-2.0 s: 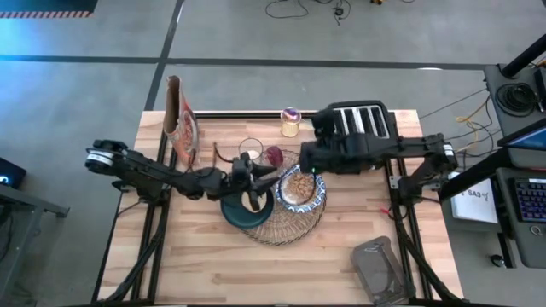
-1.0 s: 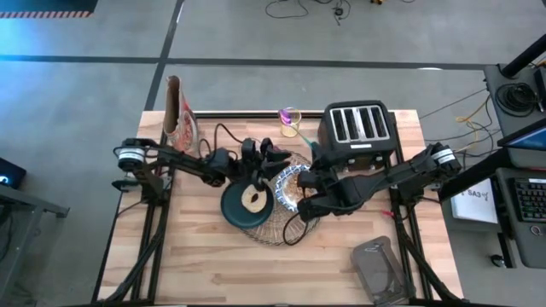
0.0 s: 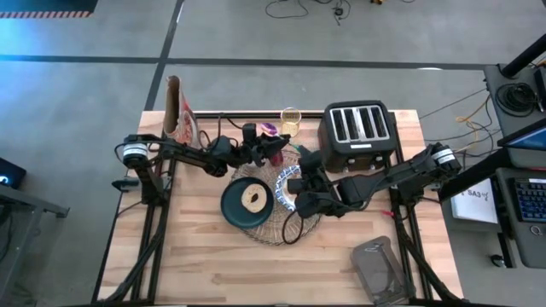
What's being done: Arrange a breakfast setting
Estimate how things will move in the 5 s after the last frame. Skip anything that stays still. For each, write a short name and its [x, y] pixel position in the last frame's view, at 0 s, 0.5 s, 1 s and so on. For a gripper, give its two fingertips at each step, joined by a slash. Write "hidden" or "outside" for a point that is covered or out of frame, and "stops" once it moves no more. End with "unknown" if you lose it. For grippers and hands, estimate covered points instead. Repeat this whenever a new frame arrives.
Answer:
robot's left gripper: [290, 136]/[289, 140] [290, 138]/[289, 140] [289, 139]/[289, 139] [289, 140]/[289, 140] [289, 137]/[289, 137] [291, 142]/[291, 142] [292, 141]/[292, 141] [292, 145]/[292, 145] [294, 144]/[294, 144] [297, 147]/[297, 147] [297, 147]/[297, 147]
robot's right gripper: [302, 146]/[302, 146] [302, 144]/[302, 144] [302, 143]/[302, 143] [295, 152]/[296, 147] [285, 165]/[289, 158] [299, 153]/[305, 147] [295, 157]/[301, 151] [295, 153]/[301, 146] [294, 152]/[300, 146] [295, 150]/[300, 144] [296, 148]/[298, 147]

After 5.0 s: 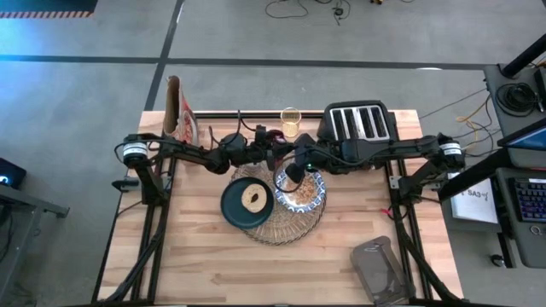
iridescent metal spoon: [290, 146] [297, 139] [304, 137] [316, 148] [326, 163] [332, 177] [338, 191] [338, 197] [334, 198] stops
robot's left gripper: [297, 147]/[297, 147] [298, 151]/[298, 151] [297, 169]/[296, 173] [288, 183]/[285, 186] [282, 175]/[278, 178] [268, 155]/[264, 159] [250, 141]/[250, 146] [230, 140]/[229, 145] [220, 138]/[219, 143] stops
robot's right gripper: [296, 148]/[298, 147] [297, 147]/[297, 147] [301, 137]/[301, 137] [319, 148]/[319, 148] [329, 168]/[329, 168] [333, 185]/[333, 185] [339, 194]/[339, 194] [339, 198]/[339, 198] [334, 201]/[334, 201] [329, 202]/[331, 202] [329, 208]/[334, 209]

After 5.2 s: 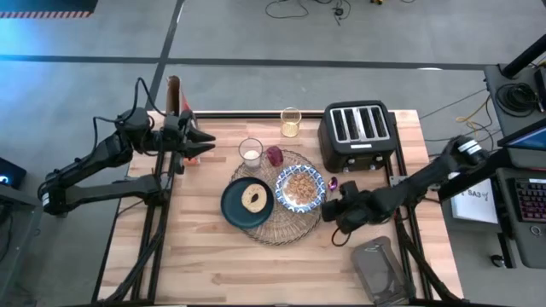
robot's right gripper: [327, 205]/[332, 203] [325, 214]/[325, 208] [334, 206]/[333, 201] [338, 206]/[337, 201] [336, 195]/[336, 191] [337, 189]/[339, 186] [337, 183]/[339, 180] [336, 187]/[338, 184] [350, 160]/[352, 159] stops

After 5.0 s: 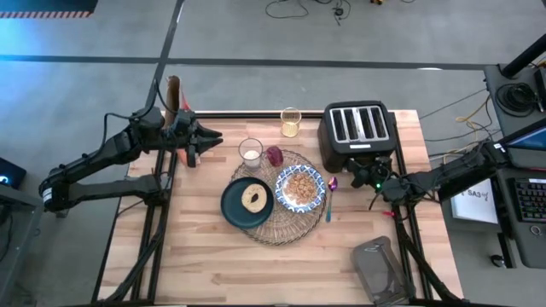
robot's left gripper: [222, 135]/[223, 140] [222, 135]/[223, 139] [225, 141]/[226, 146] [229, 157]/[229, 161] [228, 164]/[228, 168] [227, 168]/[228, 172] [228, 172]/[229, 175] stops
robot's right gripper: [348, 160]/[351, 159] [355, 155]/[356, 154] [360, 150]/[361, 150] stops

